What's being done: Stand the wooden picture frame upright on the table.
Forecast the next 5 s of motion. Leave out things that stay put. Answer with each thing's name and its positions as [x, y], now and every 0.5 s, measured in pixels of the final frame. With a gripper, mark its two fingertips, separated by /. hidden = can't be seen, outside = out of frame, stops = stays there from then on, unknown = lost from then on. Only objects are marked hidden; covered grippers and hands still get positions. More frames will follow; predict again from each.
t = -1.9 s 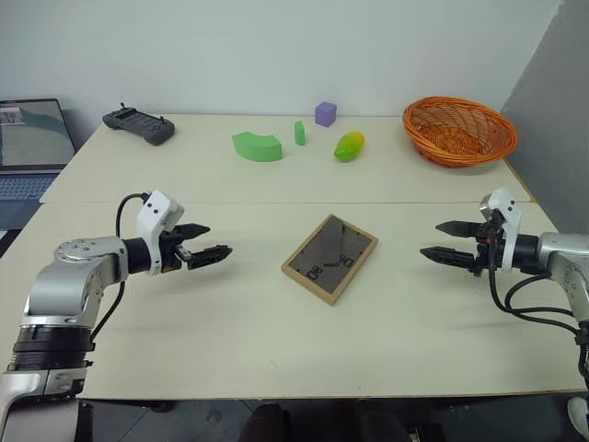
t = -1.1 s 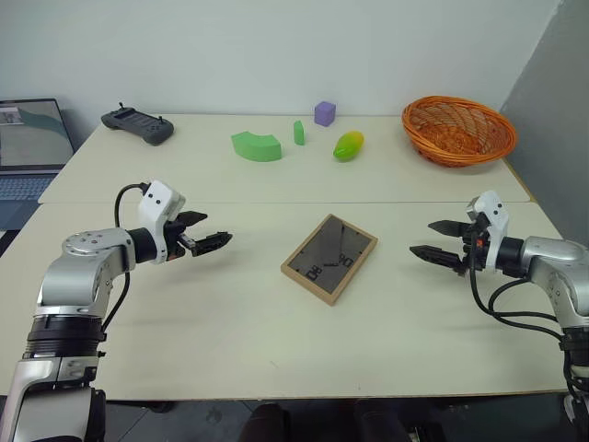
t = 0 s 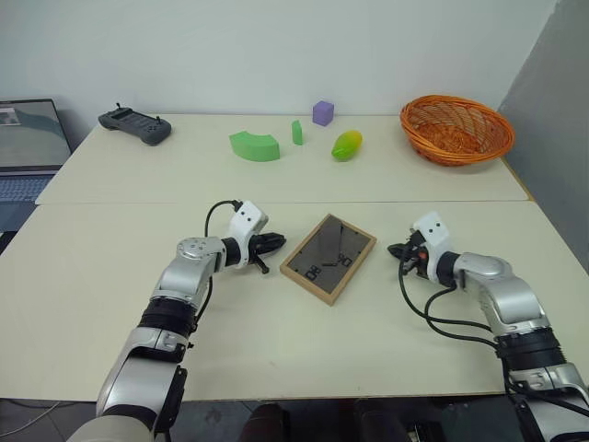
wooden picture frame: [329, 259] [329, 262] [332, 266] [325, 267] [320, 267] [320, 267] [320, 267] [318, 269] [311, 273] [306, 267] [299, 248]
left gripper: [283, 238]/[285, 240] [295, 265]/[297, 268] [295, 275]/[297, 278] [290, 267]/[292, 269] [275, 268]/[277, 271] [263, 274]/[267, 274] [279, 274]/[284, 270] [291, 277]/[297, 274] [300, 287]/[306, 284] [300, 284]/[306, 282] [294, 267]/[299, 267]
right gripper: [388, 247]/[387, 250] [364, 239]/[362, 241] [358, 242]/[356, 245] [354, 254]/[352, 257] [357, 261]/[355, 263] [364, 252]/[363, 255] [359, 261]/[357, 264] [351, 264]/[349, 267] [343, 264]/[341, 266] [346, 252]/[343, 257] [361, 225]/[355, 236]

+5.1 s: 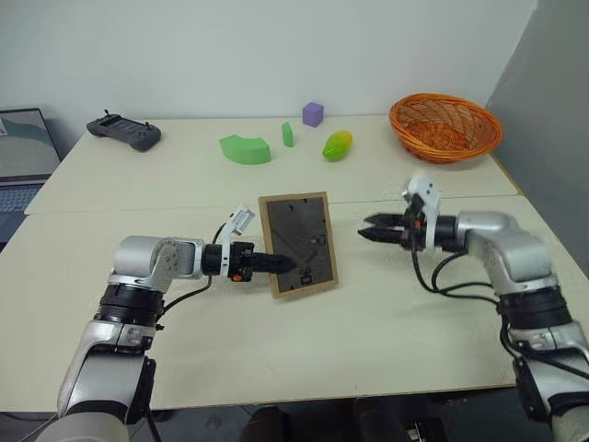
wooden picture frame: [298, 244] [295, 227] [300, 230] [300, 241] [300, 256] [307, 265] [313, 259] [324, 228] [310, 182] [306, 205] [308, 207]
left gripper: [293, 263]/[297, 264] [289, 247]/[294, 249] [293, 249]/[297, 251] [291, 260]/[296, 262] [287, 275]/[293, 274] [293, 284]/[299, 283] [288, 274]/[294, 271] [256, 233]/[266, 230] [243, 217]/[265, 232] [241, 222]/[267, 242] [242, 222]/[268, 243]
right gripper: [364, 219]/[357, 232] [311, 195]/[301, 222] [296, 203]/[279, 232] [331, 206]/[326, 236] [370, 211]/[370, 245] [322, 218]/[325, 242] [320, 224]/[325, 236] [336, 209]/[339, 226] [325, 201]/[319, 215] [315, 227]/[309, 233] [316, 233]/[306, 242]

